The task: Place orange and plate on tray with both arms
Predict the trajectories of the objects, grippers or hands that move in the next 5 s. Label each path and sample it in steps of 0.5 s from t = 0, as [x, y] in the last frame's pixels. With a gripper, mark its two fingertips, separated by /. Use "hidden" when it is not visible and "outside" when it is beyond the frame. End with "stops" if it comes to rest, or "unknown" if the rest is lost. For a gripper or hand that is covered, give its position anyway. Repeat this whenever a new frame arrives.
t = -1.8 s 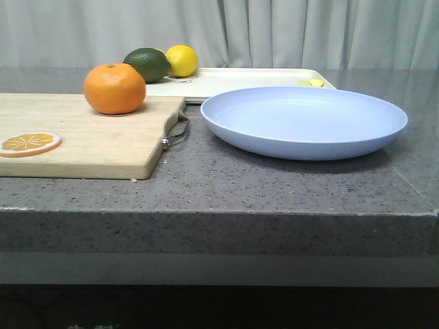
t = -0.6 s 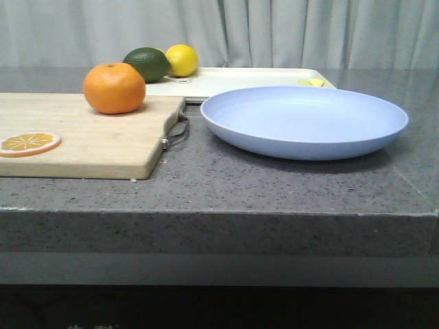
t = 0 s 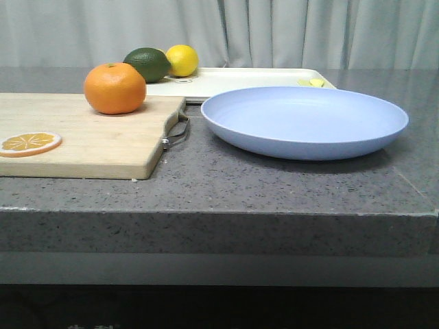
whole orange: [115, 88] [115, 88] [115, 88] [115, 88] [115, 88] [115, 88] [115, 88] [115, 88] [131, 80] [224, 73] [283, 83]
robot's left gripper: outside outside outside outside outside [73, 9]/[124, 20] [107, 62]/[151, 75] [110, 81]/[146, 92] [126, 73]/[160, 83] [234, 35]/[271, 45] [278, 82]/[317, 95]

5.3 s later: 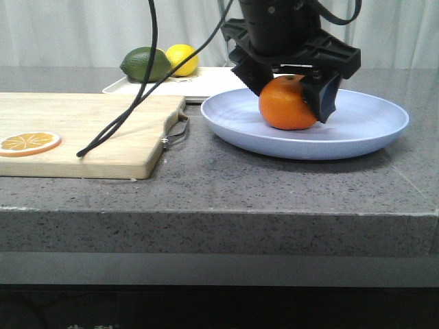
whole orange: [291, 102] [292, 103] [292, 103] [292, 103] [292, 103] [292, 103] [290, 102] [283, 105] [280, 110] [272, 85] [253, 42]
light blue plate: [305, 122] [305, 122] [305, 122] [305, 122] [305, 122] [305, 122] [303, 122] [296, 124] [294, 127] [285, 103] [263, 58]
robot's left gripper: [283, 93]/[325, 108] [277, 28]/[328, 37] outside outside outside outside outside stops
robot's right gripper: outside outside outside outside [432, 67]/outside [392, 91]/outside [396, 109]/[418, 123] [404, 114]/[409, 117] [404, 114]/[409, 117] [396, 82]/[400, 85] [355, 51]/[358, 54]

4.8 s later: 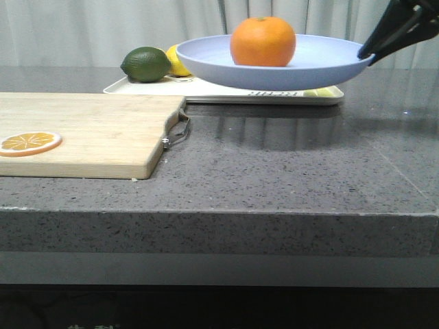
whole orange: [263, 45] [238, 39] [235, 56] [233, 66] stops
light blue plate: [274, 62] [246, 53] [242, 67] [239, 76] stops
robot's right gripper: [377, 50]/[381, 53] [329, 48]/[331, 51] [312, 64]/[315, 67] [310, 75]/[312, 77] [310, 74]/[312, 77] [308, 59]/[325, 74] outside outside outside outside outside

